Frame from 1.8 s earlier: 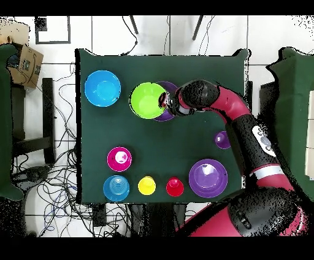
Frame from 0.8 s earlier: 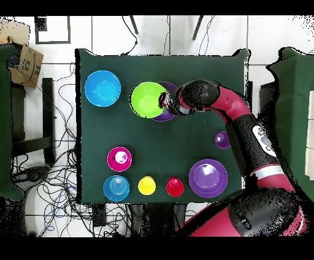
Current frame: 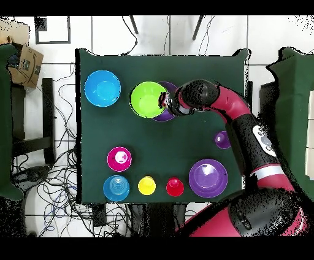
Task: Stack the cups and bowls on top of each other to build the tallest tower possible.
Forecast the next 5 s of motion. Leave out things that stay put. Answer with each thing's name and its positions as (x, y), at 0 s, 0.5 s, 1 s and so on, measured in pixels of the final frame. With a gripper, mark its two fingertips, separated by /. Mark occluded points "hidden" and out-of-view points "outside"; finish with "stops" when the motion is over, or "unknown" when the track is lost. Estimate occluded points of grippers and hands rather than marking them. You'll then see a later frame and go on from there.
green bowl: (148, 100) (149, 99) (152, 99) (156, 97) (158, 95) (159, 96) (160, 99) stops
gripper: (161, 105)/(161, 105) (162, 105)/(162, 105) (164, 106)/(164, 106) (168, 105)/(168, 105) (170, 103)/(170, 103) (169, 102)/(173, 104) (167, 101)/(175, 105) (167, 101)/(175, 105) (167, 104)/(175, 107) (172, 100)/(181, 103) (176, 101)/(185, 104)

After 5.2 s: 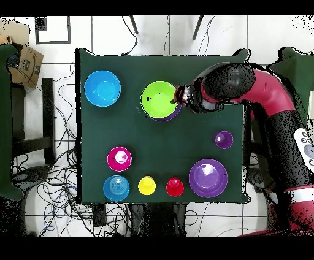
purple bowl: (209, 178) (209, 178) (209, 178) (209, 178) (209, 178) (209, 178) (209, 178) (208, 179) (210, 178) (218, 177) (232, 181)
gripper: (178, 101)/(187, 104) (190, 105)/(200, 107) (208, 115)/(218, 116) (216, 155)/(227, 156) (210, 187)/(222, 190) (189, 182)/(198, 188) (182, 179)/(190, 184) (183, 177)/(190, 181) (187, 174)/(194, 179) (203, 170)/(210, 176) (217, 170)/(219, 172)

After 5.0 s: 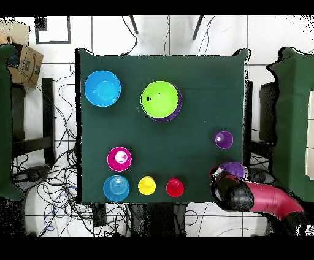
purple bowl: (232, 181) (230, 176) (225, 172) (220, 169) (214, 167) (206, 159) (177, 130) (159, 116) (159, 114) (167, 109) (174, 101)
gripper: (215, 170)/(220, 174) (216, 164)/(216, 164) (212, 159)/(212, 159) (210, 154)/(210, 154) (206, 157)/(206, 157) (192, 141)/(192, 141) (157, 117)/(157, 117) (140, 107)/(140, 107) (142, 104)/(142, 104) (152, 96)/(152, 96) (159, 86)/(159, 86)

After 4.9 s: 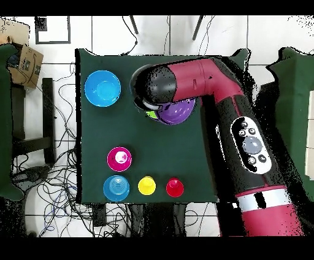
green bowl: (159, 100) (159, 100) (152, 105) (153, 108) (154, 106) (155, 101) (158, 98) stops
purple bowl: (175, 104) (170, 93) (177, 72) (180, 63) stops
gripper: (158, 89)/(158, 89) (155, 77)/(161, 80) (150, 76)/(161, 80) (147, 76)/(158, 81) (147, 76)/(158, 81) (148, 58)/(159, 63) (159, 35)/(168, 41) (166, 34)/(175, 39) (166, 38)/(175, 43) (164, 47)/(173, 51) (160, 59)/(169, 62)

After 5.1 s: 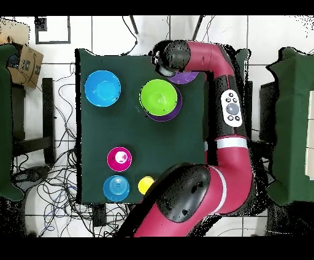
purple bowl: (181, 63) (181, 63) (183, 65) (186, 63) (187, 60) (188, 58) (189, 59) (196, 65) (202, 69) (198, 76) (192, 85)
gripper: (160, 60)/(169, 63) (159, 64)/(168, 67) (161, 64)/(170, 66) (163, 59)/(172, 61) (168, 54)/(172, 55) (169, 53)/(172, 54) (169, 54)/(173, 56) (182, 63)/(182, 63) (188, 65)/(188, 65) (185, 69)/(185, 69) (170, 95)/(170, 95)

